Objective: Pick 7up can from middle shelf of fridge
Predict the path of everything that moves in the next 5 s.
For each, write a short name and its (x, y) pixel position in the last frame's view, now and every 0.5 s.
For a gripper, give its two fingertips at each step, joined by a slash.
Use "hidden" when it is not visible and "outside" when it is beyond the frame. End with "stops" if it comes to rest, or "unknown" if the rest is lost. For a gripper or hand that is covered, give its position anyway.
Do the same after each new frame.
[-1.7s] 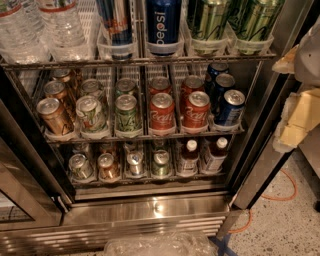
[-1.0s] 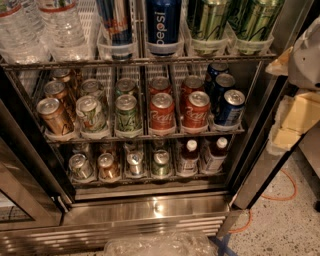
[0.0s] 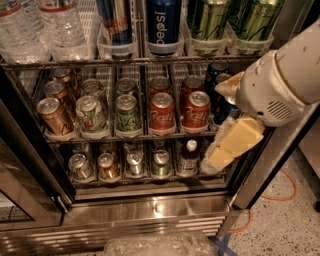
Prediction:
robot gripper with yellow fingers: (206, 171)/(215, 88) (177, 179)/(194, 98) (166, 182)/(184, 101) (160, 185)/(179, 104) (139, 187)/(170, 113) (122, 186)/(165, 119) (124, 179)/(172, 124) (125, 174)/(177, 126) (122, 172)/(177, 126) (111, 170)/(169, 126) (85, 171)/(146, 124)

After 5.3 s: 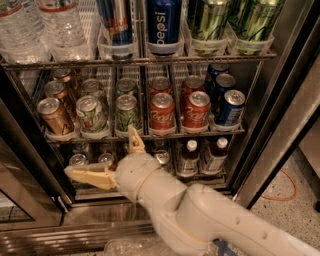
robot gripper with yellow fingers: (66, 170)/(130, 126) (70, 166)/(135, 127) (69, 168)/(134, 128) (54, 177)/(123, 137) (58, 173)/(127, 139) (57, 172)/(127, 136) (57, 167)/(124, 125) (57, 167)/(125, 125) (63, 158)/(117, 126) (68, 154)/(112, 128) (66, 155)/(114, 126)

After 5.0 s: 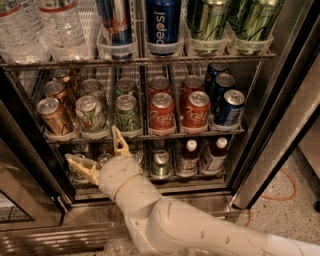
robot gripper with yellow fingers: (66, 155)/(114, 126) (75, 148)/(105, 131) (70, 152)/(109, 129) (63, 156)/(113, 124) (67, 150)/(109, 122) (68, 140)/(108, 117) (66, 125)/(106, 104) (69, 120)/(105, 103) (73, 116)/(105, 102) (75, 115)/(105, 101) (75, 114)/(105, 101)

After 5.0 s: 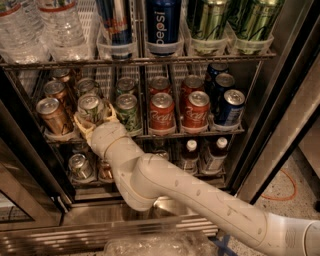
white and green 7up can: (93, 113) (89, 107) (86, 103) (88, 104) (91, 106) (92, 110) (91, 114) (94, 118) (104, 124) (112, 131) (118, 139)
white and green 7up can: (90, 95) (90, 94) (93, 93) (94, 97) hidden hidden hidden hidden hidden (90, 114) (90, 114)
robot gripper with yellow fingers: (75, 114)/(105, 101) (72, 110)/(103, 96) (69, 106)/(100, 92) (69, 109)/(100, 93) (71, 115)/(102, 95) (74, 120)/(104, 100) (74, 125)/(104, 103) (77, 132)/(107, 107) (87, 138)/(116, 112) (95, 145)/(124, 118) (101, 156)/(130, 125)

